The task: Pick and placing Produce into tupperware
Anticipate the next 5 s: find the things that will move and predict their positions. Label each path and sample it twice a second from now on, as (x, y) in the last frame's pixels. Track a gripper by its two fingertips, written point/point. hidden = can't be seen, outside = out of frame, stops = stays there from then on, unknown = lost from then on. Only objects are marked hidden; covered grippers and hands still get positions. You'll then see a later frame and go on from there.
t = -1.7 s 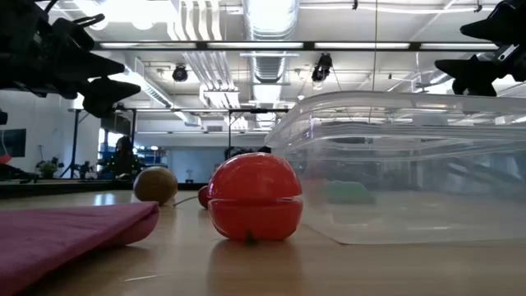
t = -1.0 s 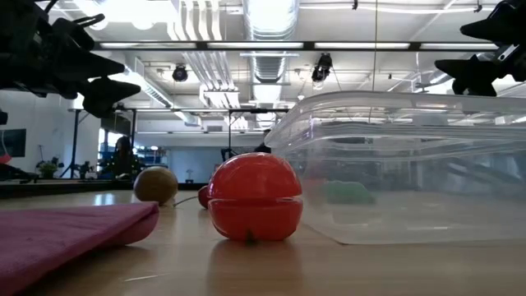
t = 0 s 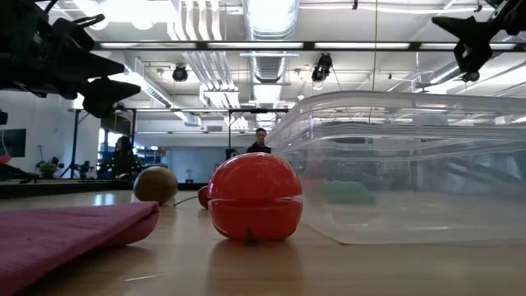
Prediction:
robot's right gripper: outside/(433, 18) (423, 24)/(428, 46) outside/(425, 20) outside outside/(396, 5) (391, 77)/(401, 83) (427, 92)/(428, 100) (517, 123)/(496, 130) outside/(510, 148) outside outside

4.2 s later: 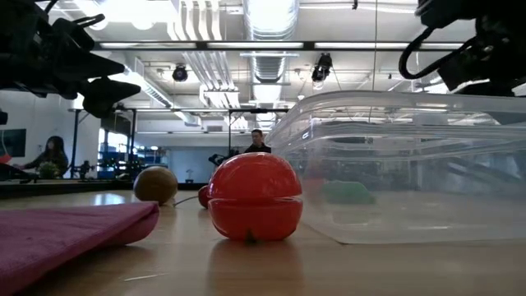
red toy strawberry: hidden hidden hidden hidden hidden hidden (489, 148) (420, 125) (388, 122) (376, 148) (362, 184)
robot's right gripper: outside outside outside outside outside outside (470, 118)/(461, 129) (392, 113)/(381, 126) (395, 126)/(386, 138) (382, 139)/(375, 148) (352, 122)/(351, 132)

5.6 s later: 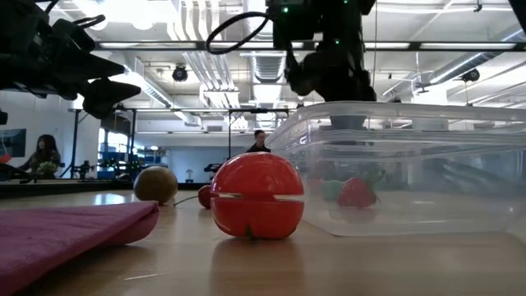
red toy strawberry: (359, 192) (359, 192) (359, 192) (360, 192) (361, 192) (361, 192) (361, 192) (361, 192) hidden (388, 192) (388, 192)
green toy vegetable: (347, 192) (347, 192) (347, 192) (347, 192) (347, 180) (346, 118) (354, 81) (386, 142) (384, 192) (413, 195) (429, 197)
robot's right gripper: (341, 140)/(350, 145) (337, 172)/(346, 171) (331, 196)/(343, 192) (325, 196)/(337, 193) (327, 194)/(334, 192) (286, 96)/(294, 104) (347, 74)/(350, 90) (375, 123)/(376, 135) (362, 131)/(366, 143) (310, 93)/(325, 105) (311, 153)/(328, 155)

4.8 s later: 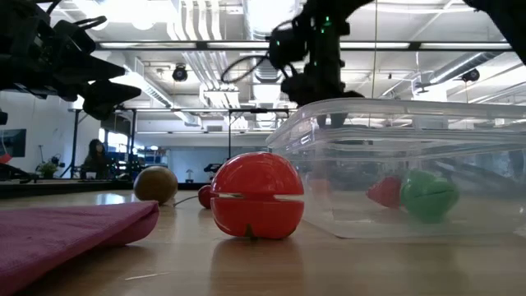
pink toy produce piece: (316, 188) (316, 188) (316, 188) (316, 188) (316, 188) (316, 188) (322, 167) (336, 109) (364, 151) (380, 195) (381, 196)
robot's right gripper: (316, 135)/(333, 139) (312, 174)/(328, 174) (310, 182)/(326, 182) (309, 187)/(323, 187) (310, 193)/(323, 193) (314, 193)/(321, 193) (310, 170)/(317, 173) (329, 61)/(328, 75) (338, 159)/(339, 168) (317, 80)/(323, 103) (315, 117)/(333, 119)

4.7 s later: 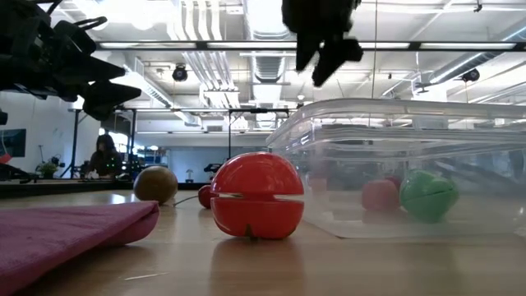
pink toy produce piece: (314, 183) (314, 183) (314, 183) (314, 183) (314, 183) (314, 183) (311, 173) (305, 149) (299, 124) (306, 75) (357, 44)
robot's right gripper: (300, 72)/(316, 86) (314, 135)/(331, 140) (295, 168)/(310, 172) (298, 179)/(313, 179) (300, 181)/(314, 182) (299, 187)/(312, 188) (302, 186)/(307, 186) (289, 152)/(294, 153) (280, 115)/(285, 117) (291, 73)/(297, 77) (352, 51)/(360, 58)

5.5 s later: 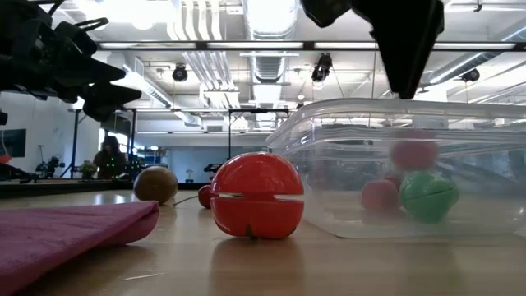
pink toy produce piece: (414, 150) (317, 194) stops
robot's right gripper: (398, 92)/(404, 98) (330, 10)/(357, 39) outside outside outside outside (245, 96)/(263, 106) (267, 157)/(284, 163) (264, 167)/(277, 173) (265, 176)/(277, 181) (259, 170)/(270, 175)

